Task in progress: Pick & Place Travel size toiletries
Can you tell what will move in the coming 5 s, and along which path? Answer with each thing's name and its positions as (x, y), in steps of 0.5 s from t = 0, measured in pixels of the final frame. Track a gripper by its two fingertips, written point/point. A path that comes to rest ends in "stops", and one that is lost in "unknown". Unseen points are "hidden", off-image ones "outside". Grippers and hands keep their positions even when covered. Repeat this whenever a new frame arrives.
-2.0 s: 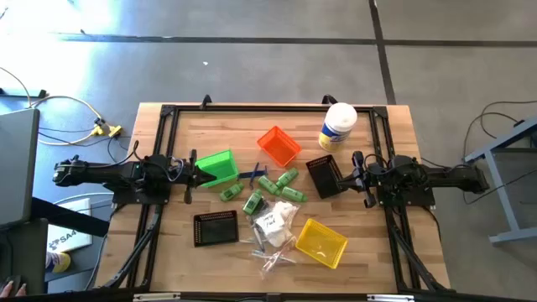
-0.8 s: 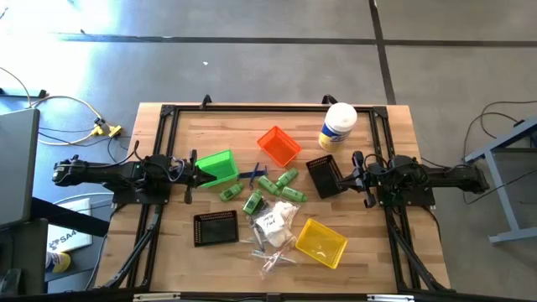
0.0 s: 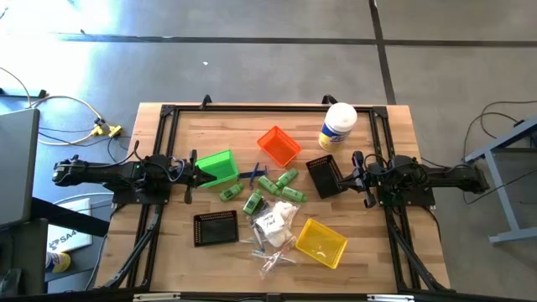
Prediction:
robot's right gripper: (338, 184)/(338, 183) (338, 183)/(338, 182) (339, 182)/(339, 181) (339, 183)/(339, 182) (338, 184)/(338, 183) (335, 179)/(335, 179) (335, 179)/(335, 179) (335, 177)/(335, 177) (331, 172)/(331, 172) (313, 180)/(313, 180) (304, 185)/(304, 185)

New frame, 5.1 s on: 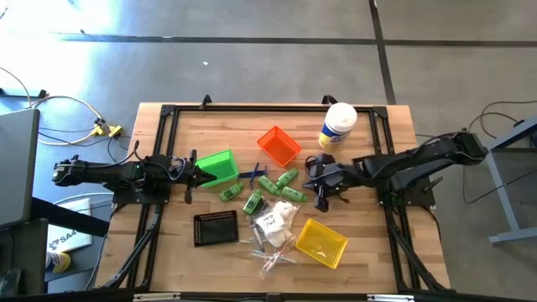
small green bottle: (294, 195) (294, 195) (294, 195) (294, 195) (294, 195) (293, 195) (293, 196) (293, 195) (292, 190) (308, 175) (321, 170)
robot's right gripper: (304, 186)/(304, 186) (292, 193)/(292, 193) (288, 203)/(288, 191) (286, 200)/(288, 188) (290, 198)/(293, 187) (294, 201)/(297, 190) (294, 201)/(297, 191) (294, 200)/(296, 193) (293, 196)/(294, 188) (309, 179)/(311, 171) (321, 175)/(324, 168)

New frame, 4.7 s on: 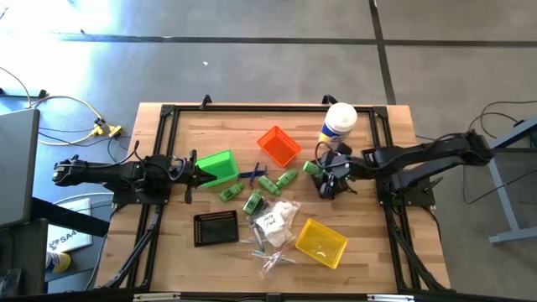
robot's right gripper: (316, 175)/(319, 168) (325, 175)/(329, 169) (323, 177)/(328, 171) (320, 181)/(325, 175) (318, 182)/(324, 173) (317, 173)/(322, 164) (308, 175)/(310, 167) (305, 175)/(305, 172) (308, 174)/(308, 173) (313, 170)/(313, 170) (311, 161)/(311, 161)

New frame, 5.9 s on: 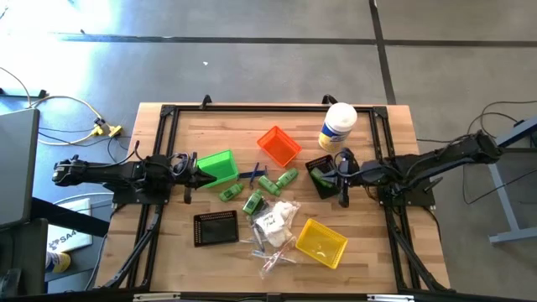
robot's left gripper: (217, 180)/(217, 180) (217, 180)/(217, 180) (217, 176)/(217, 176) (217, 176)/(217, 176) (217, 174)/(217, 174) (222, 174)/(222, 174) (233, 175)/(233, 175) (243, 180)/(243, 180) (243, 189)/(243, 189) (239, 191)/(244, 195) (239, 189)/(249, 197)
robot's right gripper: (320, 180)/(320, 179) (331, 182)/(331, 182) (334, 183)/(334, 183) (328, 177)/(328, 177) (328, 173)/(328, 173) stops

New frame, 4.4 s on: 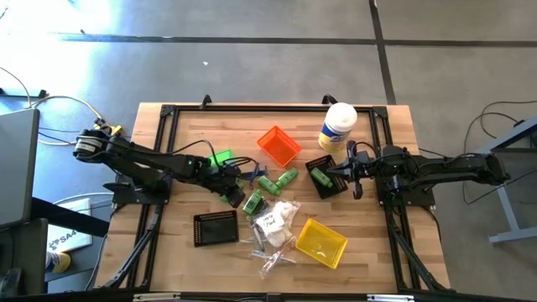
small green bottle: (253, 201) (253, 201) (253, 201) (253, 201) (253, 201) (253, 202) (253, 202) (254, 200) (254, 192) (254, 185) (259, 185)
robot's left gripper: (240, 192)/(243, 195) (237, 189)/(247, 197) (245, 191)/(255, 198) (245, 201)/(255, 207) (246, 201)/(256, 208) (247, 203)/(257, 209) (249, 204)/(255, 208) (251, 205)/(257, 210) (250, 191)/(255, 198) (260, 181)/(265, 189) (267, 180)/(271, 189)

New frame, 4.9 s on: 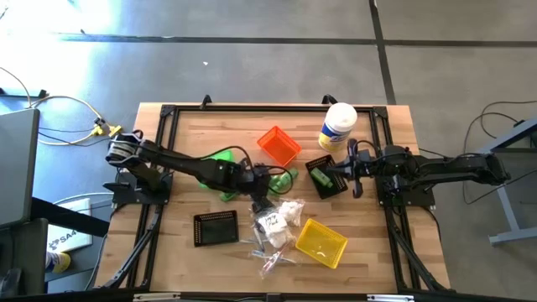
small green bottle: (258, 185) (263, 187) (266, 191) (271, 175) (271, 167) stops
robot's left gripper: (264, 180)/(268, 189) (274, 183)/(277, 192) (270, 189)/(274, 197) (273, 173)/(275, 182) (273, 165)/(275, 174) stops
robot's right gripper: (328, 169)/(328, 169) (327, 168)/(327, 168) (327, 168)/(327, 168) (324, 170)/(324, 170) (310, 171)/(310, 171) (300, 171)/(299, 162) (281, 176)/(281, 165) (272, 177)/(271, 165) (270, 172)/(270, 163) stops

